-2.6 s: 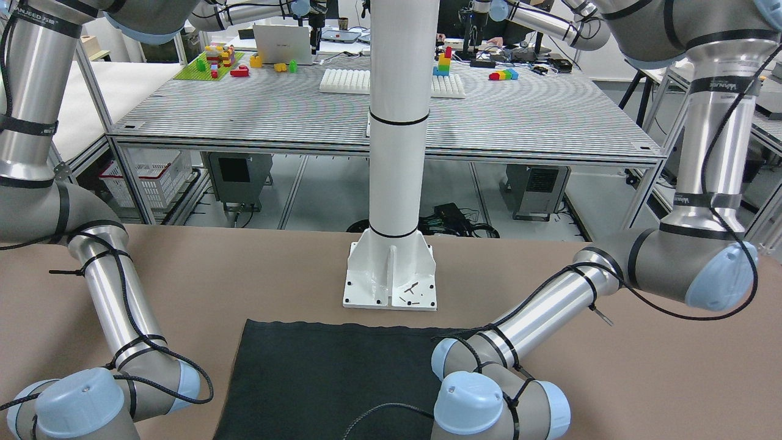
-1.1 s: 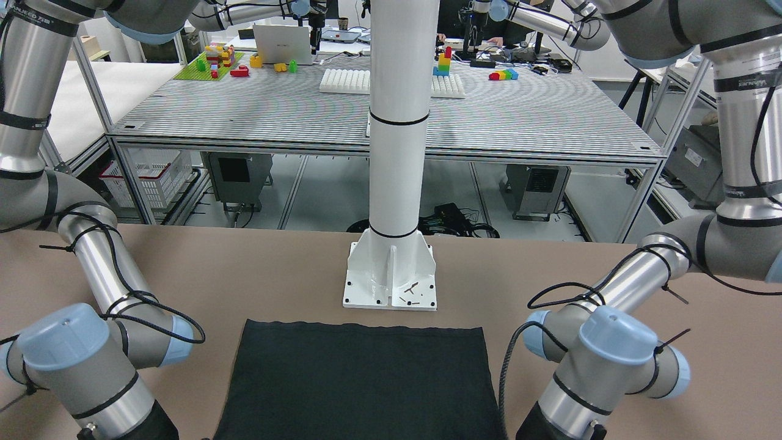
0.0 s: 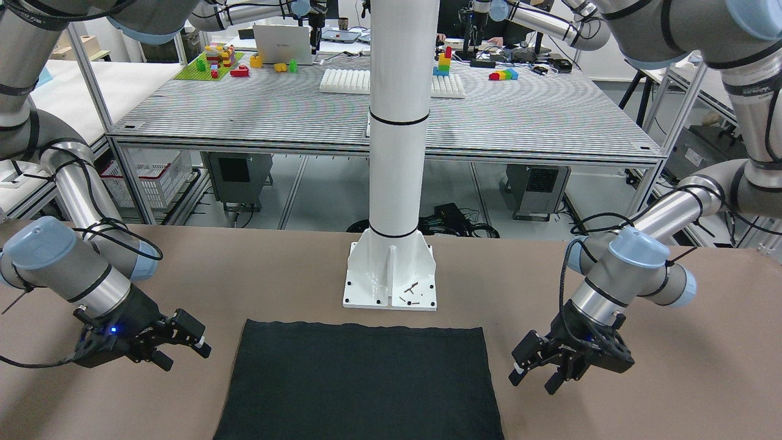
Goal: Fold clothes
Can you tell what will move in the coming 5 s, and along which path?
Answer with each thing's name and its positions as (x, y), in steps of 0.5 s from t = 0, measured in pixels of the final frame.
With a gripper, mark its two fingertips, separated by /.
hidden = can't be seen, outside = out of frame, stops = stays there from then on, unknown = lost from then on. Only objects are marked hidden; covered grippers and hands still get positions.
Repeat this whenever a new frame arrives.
left gripper: (208, 354)/(170, 367) (232, 341)/(197, 354) (256, 327)/(223, 340) (260, 326)/(228, 339) (259, 327)/(238, 335) (258, 327)/(248, 332) stops
right gripper: (513, 383)/(550, 391) (510, 367)/(546, 376) (507, 351)/(542, 360) (508, 349)/(542, 359) (509, 350)/(543, 360) (509, 351)/(543, 360) (502, 346)/(536, 356) (489, 337)/(522, 347) (476, 328)/(508, 339) (466, 324)/(496, 334) (462, 328)/(488, 334)

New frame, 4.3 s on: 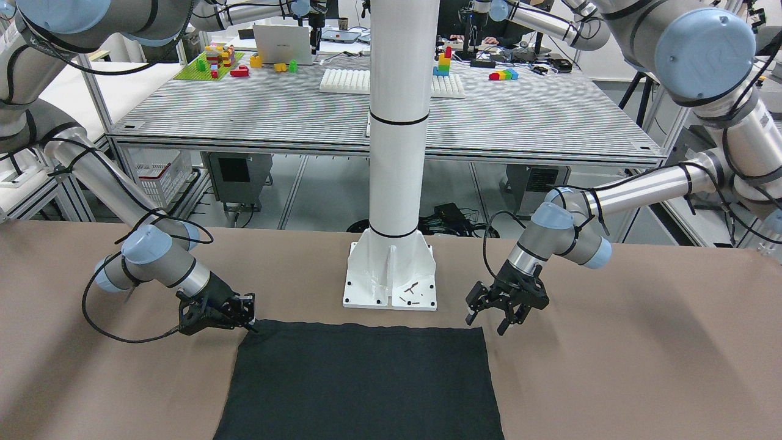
black T-shirt: (360, 386) (360, 386) (361, 385) (362, 376) (363, 366) (363, 357) (358, 349) (353, 341) (350, 385) (349, 396) (349, 403)
left gripper: (258, 329)/(253, 330) (257, 329)/(252, 331) (255, 328)/(250, 329) (251, 308)/(246, 310) (246, 288)/(242, 291) (242, 272)/(239, 275) (240, 268)/(237, 272) (237, 264)/(235, 269) (207, 325)/(203, 332) outside outside
right gripper: (468, 323)/(500, 334) (464, 327)/(491, 334) (461, 328)/(484, 331) (464, 303)/(480, 307) (468, 279)/(476, 282) (470, 259)/(473, 263) (470, 253)/(473, 258) (470, 248)/(473, 252) (472, 314)/(475, 317) (488, 356)/(492, 358) (505, 394)/(509, 396)

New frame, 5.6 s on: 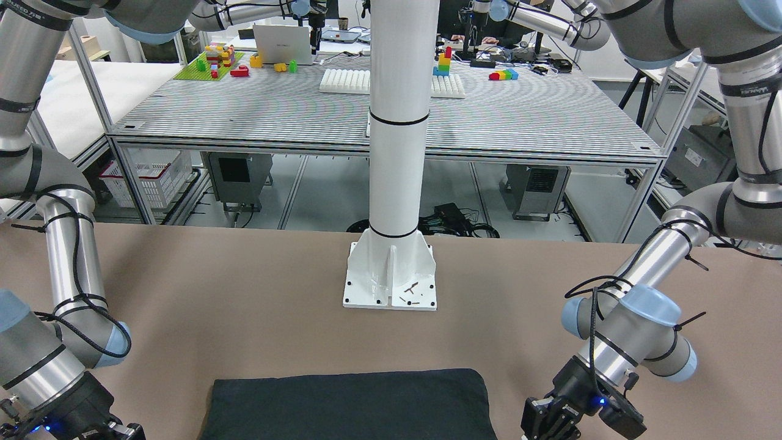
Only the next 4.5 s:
left gripper: outside outside outside outside outside (210, 405)/(179, 409) (226, 389)/(195, 393) (234, 380)/(210, 384) (237, 376)/(223, 380) (240, 373)/(235, 376)

